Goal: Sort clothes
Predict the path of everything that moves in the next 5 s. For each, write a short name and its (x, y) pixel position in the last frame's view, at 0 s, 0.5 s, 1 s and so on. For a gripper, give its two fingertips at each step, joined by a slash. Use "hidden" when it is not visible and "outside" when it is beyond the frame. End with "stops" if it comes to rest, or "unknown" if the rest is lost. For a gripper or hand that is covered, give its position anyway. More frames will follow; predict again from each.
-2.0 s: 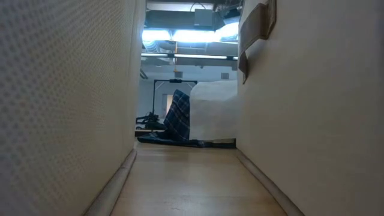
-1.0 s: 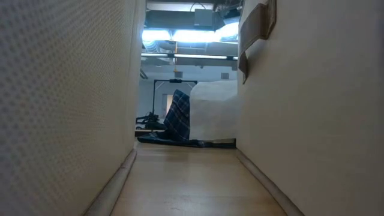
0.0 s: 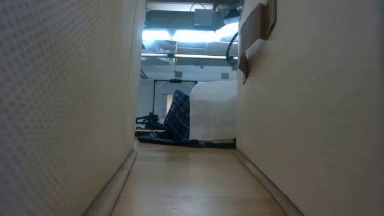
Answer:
white cloth: (218, 110) (218, 110) (212, 110) (204, 101) (206, 81) (208, 60) (202, 43) (198, 37) (200, 36) (207, 36) (215, 36)
blue plaid garment: (187, 124) (187, 124) (181, 124) (171, 124) (169, 124) stops
dark gray garment: hidden hidden hidden (231, 124) (227, 121) (223, 118) stops

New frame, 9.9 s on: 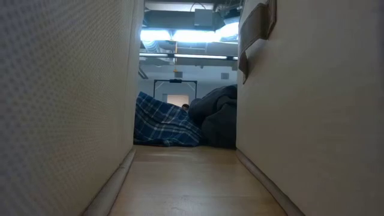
blue plaid garment: (167, 124) (167, 124) (167, 124) (167, 124) (167, 124) (167, 124) (167, 124) (167, 124) (170, 125) (175, 125) (179, 126)
dark gray garment: (223, 118) (223, 118) (223, 118) (223, 118) (223, 118) (223, 118) (222, 119) (222, 121) (221, 100) (220, 74) (220, 53)
black robot gripper: outside outside outside outside (243, 84)/(259, 84) (228, 98)/(248, 98) (225, 112)/(244, 112) (225, 124)/(236, 124) outside outside outside

